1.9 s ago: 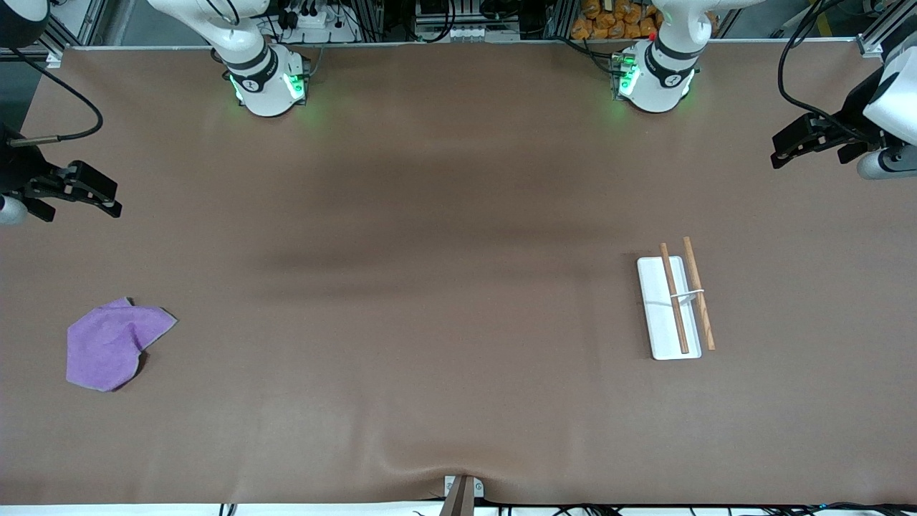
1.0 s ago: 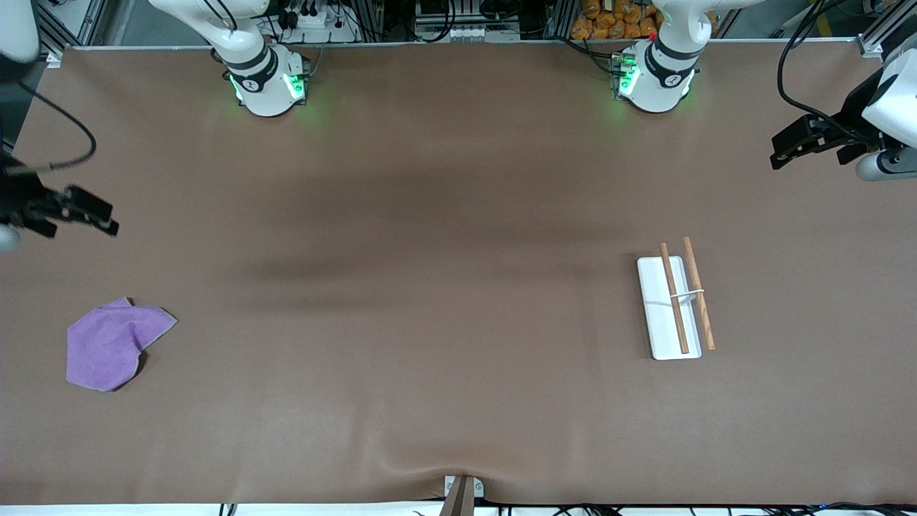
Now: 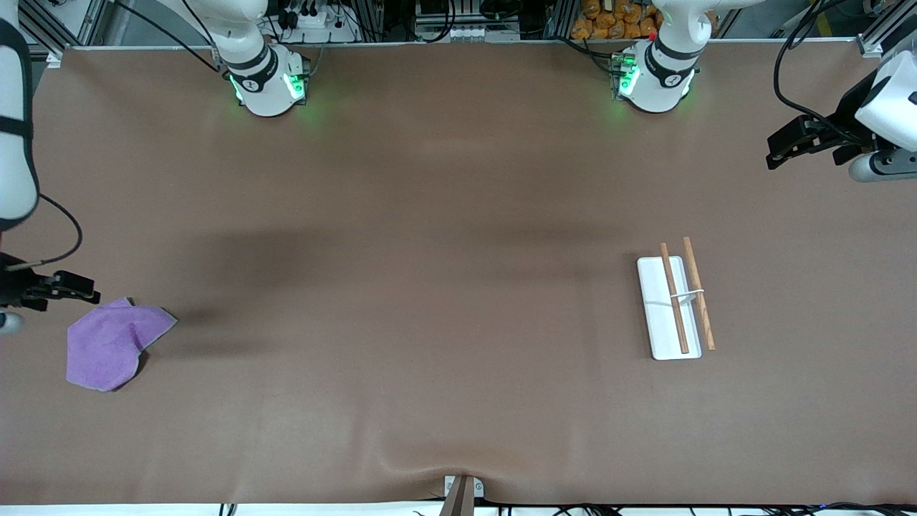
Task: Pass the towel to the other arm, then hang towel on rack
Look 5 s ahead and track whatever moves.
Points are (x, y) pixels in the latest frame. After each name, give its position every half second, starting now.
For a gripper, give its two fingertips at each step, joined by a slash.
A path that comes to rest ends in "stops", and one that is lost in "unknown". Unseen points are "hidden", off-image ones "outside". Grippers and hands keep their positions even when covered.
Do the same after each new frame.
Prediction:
purple and grey towel: (115, 343) (115, 343) (115, 343) (116, 343) (117, 343) (123, 343) (170, 316) (213, 301) (263, 288) (325, 272) (381, 264)
robot's left gripper: (771, 165)/(832, 160) (770, 165)/(831, 161) (770, 166)/(830, 161) (770, 166)/(830, 161) (769, 167)/(829, 162) (767, 168)/(828, 163) (766, 168)/(826, 164) (758, 181)/(816, 176) (749, 200)/(806, 196) (723, 228)/(774, 226) (669, 253)/(717, 247)
robot's right gripper: (47, 305)/(96, 299) (86, 328)/(124, 308) (90, 338)/(122, 307) (99, 330)/(122, 297) (122, 316)/(127, 307) (127, 313)/(127, 312) (149, 299)/(150, 298) (190, 287)/(191, 286) (247, 272)/(248, 272) (310, 252)/(311, 251) (374, 245)/(375, 245)

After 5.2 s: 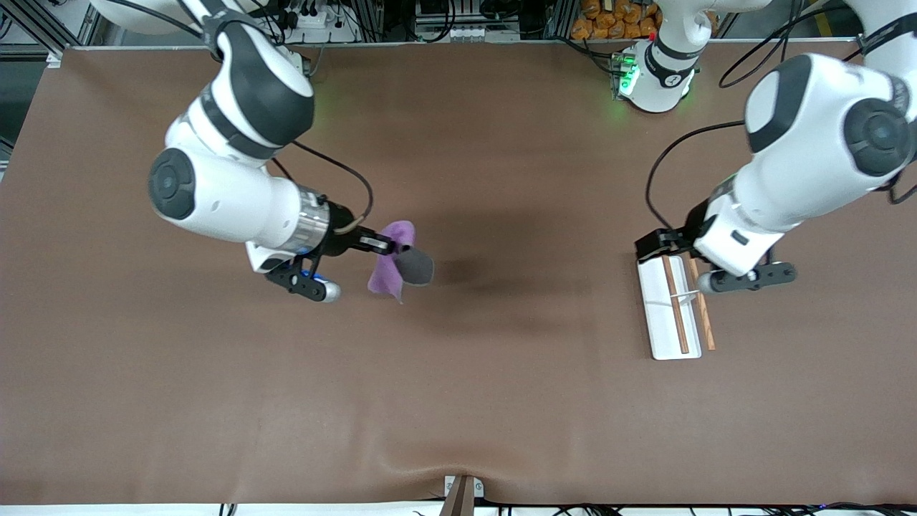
purple and grey towel: (400, 262) (477, 253) (514, 254) (527, 252) (527, 252) (526, 251) (524, 252) (524, 254) (524, 259) (541, 274) (591, 281)
robot's left gripper: (641, 259)/(688, 253) (597, 282)/(640, 276) (555, 297)/(595, 283) (540, 310)/(576, 294) (512, 306)/(547, 294) (506, 285)/(534, 277) (499, 281)/(525, 274) (504, 268)/(507, 267) (513, 269)/(514, 269) (553, 279)/(555, 278) (602, 282)/(604, 282)
robot's right gripper: (390, 246)/(392, 247) (478, 235)/(479, 235) (524, 238)/(525, 239) (528, 239)/(528, 240) (528, 239)/(528, 240) (528, 239)/(528, 240) (528, 239)/(528, 240) (527, 240)/(527, 241) (525, 238)/(528, 245) (505, 224)/(517, 261) (423, 238)/(443, 277)

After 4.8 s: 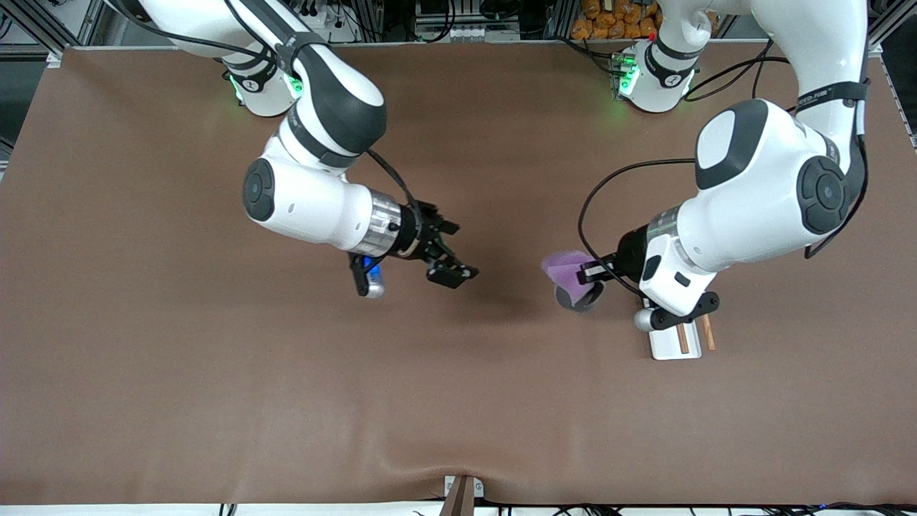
purple and grey towel: (572, 278) (620, 285) (658, 289) (679, 288) stops
robot's left gripper: (580, 278)/(581, 278) (628, 286)/(629, 286) (682, 287)/(683, 287) (735, 283)/(736, 284) (735, 284)/(736, 284) (726, 284)/(755, 289) (737, 277)/(781, 285) (772, 258)/(824, 266) (794, 227)/(853, 237) (773, 207)/(835, 210) (766, 194)/(828, 195)
robot's right gripper: (457, 232)/(475, 272) (387, 236)/(412, 273) (304, 243)/(337, 270) (223, 255)/(264, 269) (166, 259)/(215, 261) (140, 243)/(191, 241) (163, 221)/(213, 222) (140, 224)/(191, 227) (118, 225)/(170, 228) (99, 223)/(154, 224) (83, 225)/(137, 228)

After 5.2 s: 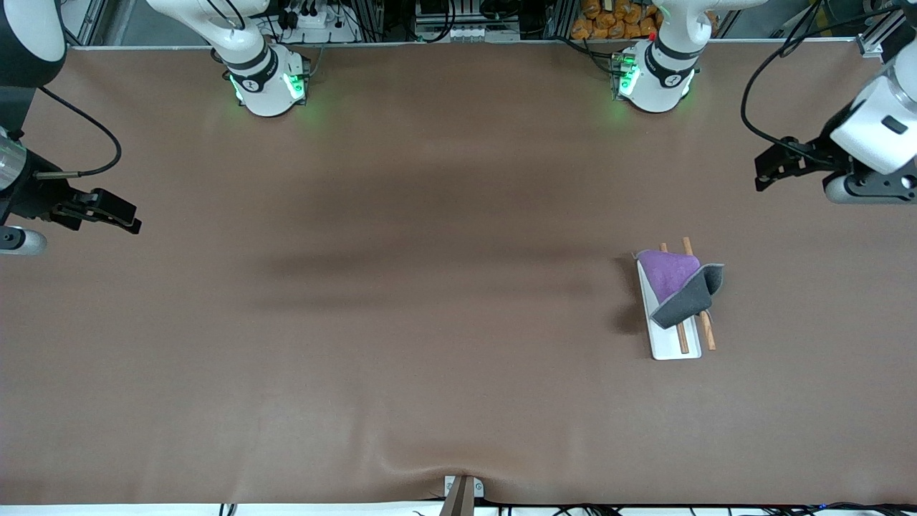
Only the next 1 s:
robot's left gripper: (759, 186)/(821, 187) (754, 174)/(815, 173) (769, 173)/(829, 170)

